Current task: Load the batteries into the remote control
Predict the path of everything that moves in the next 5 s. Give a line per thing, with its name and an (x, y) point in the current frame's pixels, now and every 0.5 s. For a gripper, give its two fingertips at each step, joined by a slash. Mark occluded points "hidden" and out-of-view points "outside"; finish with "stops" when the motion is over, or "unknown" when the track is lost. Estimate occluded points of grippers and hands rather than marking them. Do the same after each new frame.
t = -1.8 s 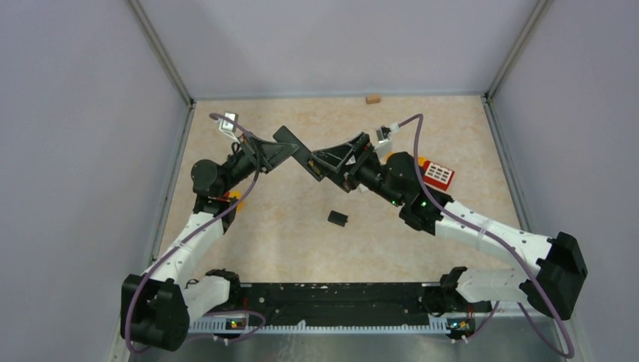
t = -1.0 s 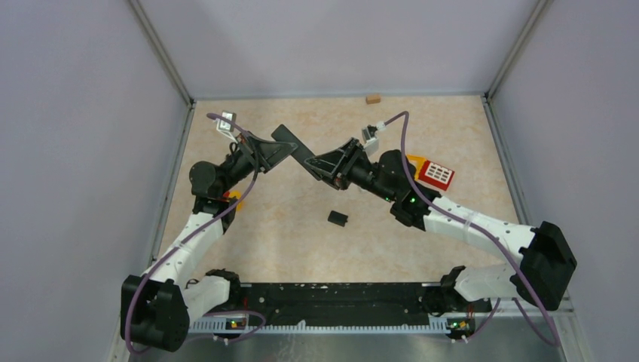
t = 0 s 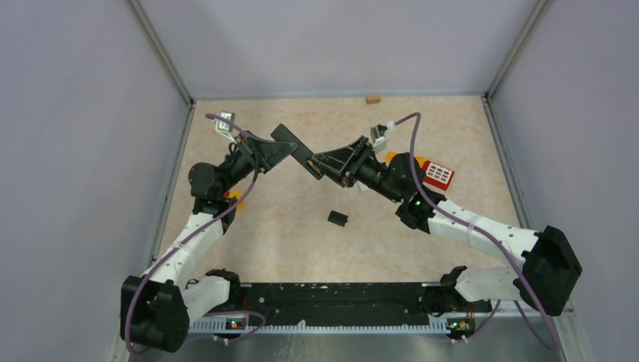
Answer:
black remote control: (298, 152) (297, 152) (297, 153) (298, 153) (298, 153) (298, 153) (298, 155) (293, 169) (295, 190) stops
small battery: (313, 167) (313, 167) (313, 168) (313, 168) (313, 169) (313, 169) (313, 171) (305, 184) (305, 207) stops
robot's left gripper: (297, 143)/(297, 143) (296, 142)/(296, 142) (297, 143)/(296, 143) (297, 143)/(297, 143) (297, 144)/(297, 144) (297, 144)/(297, 144) (296, 146)/(296, 146) (290, 161)/(291, 161) (296, 184)/(296, 186) stops
robot's right gripper: (313, 156)/(315, 162) (312, 158)/(313, 162) (312, 161)/(313, 163) (312, 162)/(313, 163) (310, 163)/(312, 167) (309, 162)/(309, 163) (324, 161)/(329, 165) (345, 175)/(357, 173) (373, 188)/(389, 186) (375, 188)/(387, 185) (374, 184)/(384, 181)

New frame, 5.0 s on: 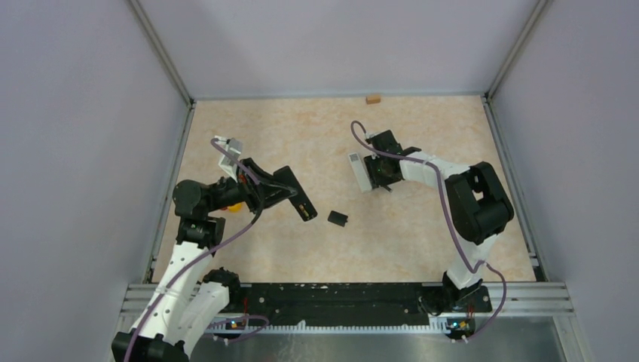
black remote control: (296, 193) (295, 191) (294, 181) (291, 175) (288, 173) (287, 174) (289, 176) (290, 176) (289, 176) (286, 173) (273, 165)
small battery: (305, 210) (305, 208) (305, 198) (304, 190) (301, 188) (298, 190) (299, 192) (300, 192) (300, 191) (297, 188) (286, 179)
small battery: (387, 188) (387, 190) (382, 204) (369, 213) (369, 211) (369, 213) (369, 214) (369, 215) (365, 215) (363, 215) hidden
robot's left gripper: (296, 187)/(297, 188) (296, 185)/(296, 186) (293, 172)/(294, 173) (290, 167)/(291, 168) (287, 165)/(288, 166) (286, 167)/(287, 167) (289, 169)/(290, 168) (289, 169)/(290, 169) (289, 168)/(289, 168) (285, 166)/(286, 166) (267, 155)/(268, 155)
robot's right gripper: (374, 185)/(385, 182) (388, 187)/(388, 187) (376, 204)/(377, 204) (370, 205)/(375, 213) (362, 184)/(371, 183) (369, 208)/(373, 199) (370, 213)/(373, 204) (370, 215)/(373, 207) (369, 213)/(370, 211) (366, 208)/(369, 199) (364, 218)/(366, 207)

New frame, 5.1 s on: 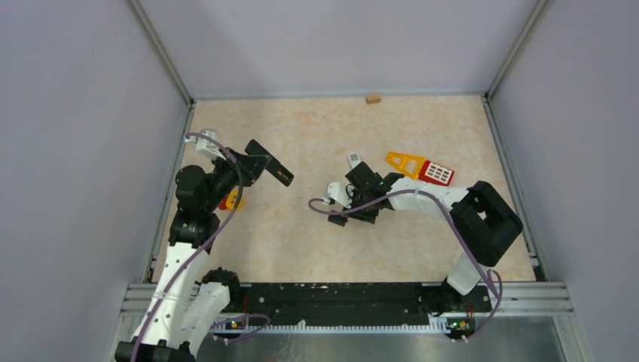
black remote control: (270, 163) (269, 163) (269, 163) (276, 166) (299, 177) (316, 181) (320, 181) stops
small battery: (284, 177) (282, 177) (282, 177) (288, 181) (310, 192) (325, 196) (329, 196) stops
small battery: hidden hidden hidden hidden (344, 182) (336, 186) (334, 190) stops
robot's left gripper: (267, 156)/(268, 156) (266, 156)/(267, 156) (266, 156)/(268, 156) (268, 157)/(269, 156) (297, 170)/(298, 169) (319, 174)/(320, 173) stops
robot's right gripper: (362, 219)/(364, 209) (357, 217)/(358, 210) (361, 216)/(363, 210) (362, 212)/(363, 211) (348, 187)/(349, 186) (338, 192)/(340, 191) (337, 195)/(339, 194) (335, 197)/(339, 194) (334, 192)/(336, 191) (330, 187)/(336, 183) (325, 183)/(348, 173)

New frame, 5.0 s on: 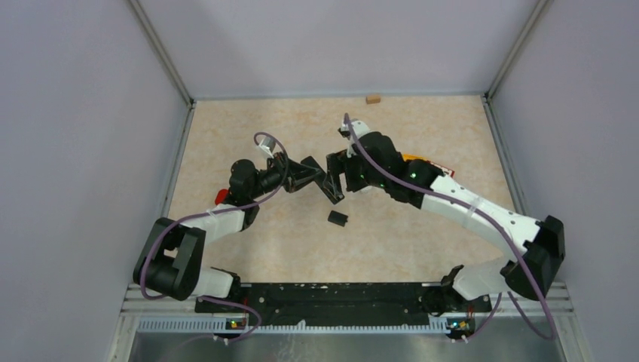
black remote control: (323, 180) (313, 172) (298, 160) (294, 156) (292, 156) (292, 156) (291, 157) (292, 159) (282, 167) (262, 175) (261, 175)
small battery: (332, 194) (324, 185) (310, 171) (306, 167) (304, 167) (304, 167) (304, 169) (305, 174) (294, 182) (275, 187) (275, 187)
small battery: (335, 192) (327, 183) (312, 168) (308, 164) (306, 164) (306, 164) (306, 166) (307, 171) (297, 180) (277, 185) (277, 185)
robot's left gripper: (321, 172)/(321, 171) (311, 163)/(311, 162) (293, 152)/(293, 150) (290, 147)/(289, 146) (290, 147)/(289, 146) (290, 148)/(289, 146) (289, 146)/(288, 145) (290, 150)/(290, 149) (279, 159)/(280, 158) (258, 169)/(259, 168) (254, 169)/(256, 168)
robot's right gripper: (325, 183)/(347, 174) (328, 178)/(344, 180) (321, 165)/(325, 174) (317, 164)/(318, 171) (316, 162)/(316, 170) (314, 164)/(315, 170) (310, 160)/(311, 163) (316, 164)/(325, 169) (332, 177)/(353, 171) (334, 231)/(349, 213) (335, 218)/(344, 209)

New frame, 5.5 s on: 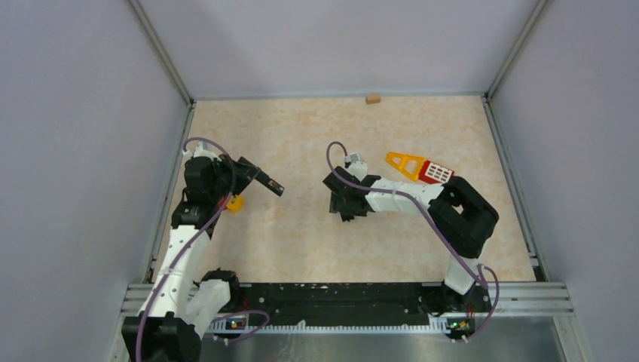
black remote control: (261, 176) (261, 175) (262, 175) (262, 175) (262, 176) (263, 176) (263, 176) (264, 177) (264, 177) (264, 177) (285, 183)
small battery: (275, 188) (275, 186) (276, 186) (276, 187) (276, 188) (277, 188) (277, 188) (278, 188) (278, 189) (278, 189) (296, 196)
small battery: (277, 186) (277, 184) (278, 184) (278, 185) (278, 186) (279, 186) (279, 186) (280, 186) (280, 187) (281, 187) (298, 194)
black battery cover: (346, 213) (346, 212) (349, 212) (355, 215) (358, 225) (360, 235) (360, 235) hidden hidden (359, 236) (349, 224)
robot's left gripper: (257, 170)/(258, 169) (257, 169)/(258, 168) (257, 169)/(258, 168) (257, 169)/(258, 168) (258, 170)/(259, 168) (258, 170)/(259, 169) (258, 170)/(260, 169) (259, 171)/(260, 169) (259, 171)/(260, 170) (260, 171)/(261, 170) (280, 174)/(281, 173)
robot's right gripper: (336, 209)/(353, 211) (331, 195)/(354, 191) (336, 208)/(357, 198) (351, 204)/(366, 199) (369, 212)/(379, 209) (365, 224)/(377, 219) (357, 247)/(368, 229) (361, 246)/(368, 231) (363, 244)/(368, 230) (364, 241)/(367, 234) (351, 230)/(356, 223)

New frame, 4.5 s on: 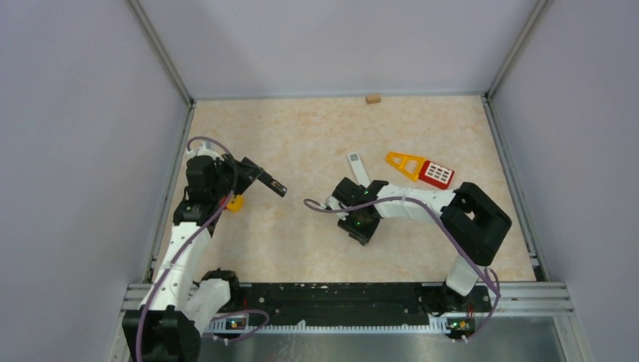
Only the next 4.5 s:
black remote control: (264, 177) (286, 183) (295, 187) (293, 184) (294, 186) (295, 187) stops
small battery: (279, 189) (297, 197) (305, 202) (304, 199) hidden hidden hidden hidden hidden hidden
small battery: (281, 187) (299, 195) (308, 200) (307, 197) hidden hidden hidden hidden hidden hidden
black battery cover: (359, 236) (349, 223) (328, 217) (321, 208) (316, 206) (313, 205) (311, 205) (308, 206) stops
robot's left gripper: (260, 171)/(261, 170) (283, 176)/(283, 175) (294, 180)/(295, 179) (293, 177)/(294, 177) (295, 179)/(296, 180) (296, 181)/(297, 181) (296, 178)/(297, 178) (296, 181)/(297, 181) stops
robot's right gripper: (364, 241)/(367, 234) (349, 228)/(354, 221) (325, 221)/(330, 215) (317, 209)/(322, 202) (314, 209)/(319, 202) (313, 212)/(318, 205) stops

